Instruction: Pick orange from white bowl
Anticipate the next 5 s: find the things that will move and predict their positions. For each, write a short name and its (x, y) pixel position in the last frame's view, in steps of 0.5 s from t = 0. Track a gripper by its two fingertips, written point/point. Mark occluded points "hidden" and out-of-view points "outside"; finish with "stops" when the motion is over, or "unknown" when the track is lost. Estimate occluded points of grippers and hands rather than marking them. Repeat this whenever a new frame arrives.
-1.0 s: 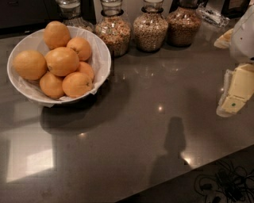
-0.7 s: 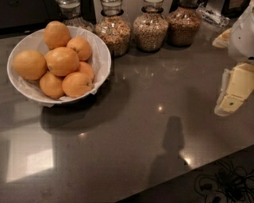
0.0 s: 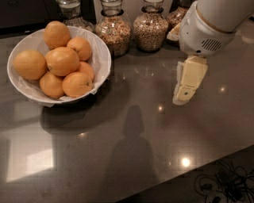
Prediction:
robot gripper: (178, 102)/(168, 38) (165, 101)/(155, 37) (153, 99)/(142, 37) (135, 97)/(124, 37) (118, 95)/(106, 36) (101, 93)/(88, 35) (94, 92)/(81, 33) (90, 88)/(78, 30) (80, 80)/(75, 25) (74, 78)/(73, 25) (70, 76)/(70, 27)

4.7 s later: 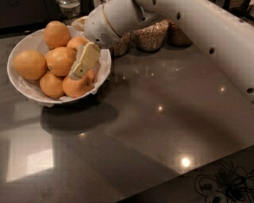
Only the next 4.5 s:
robot gripper: (72, 77)/(72, 25) (69, 75)/(69, 29) (65, 72)/(65, 32) (62, 72)/(61, 36) (60, 75)/(59, 41) (60, 76)/(59, 45) (58, 75)/(57, 49) (58, 75)/(57, 49) (57, 74)/(57, 49) (57, 71)/(56, 45)

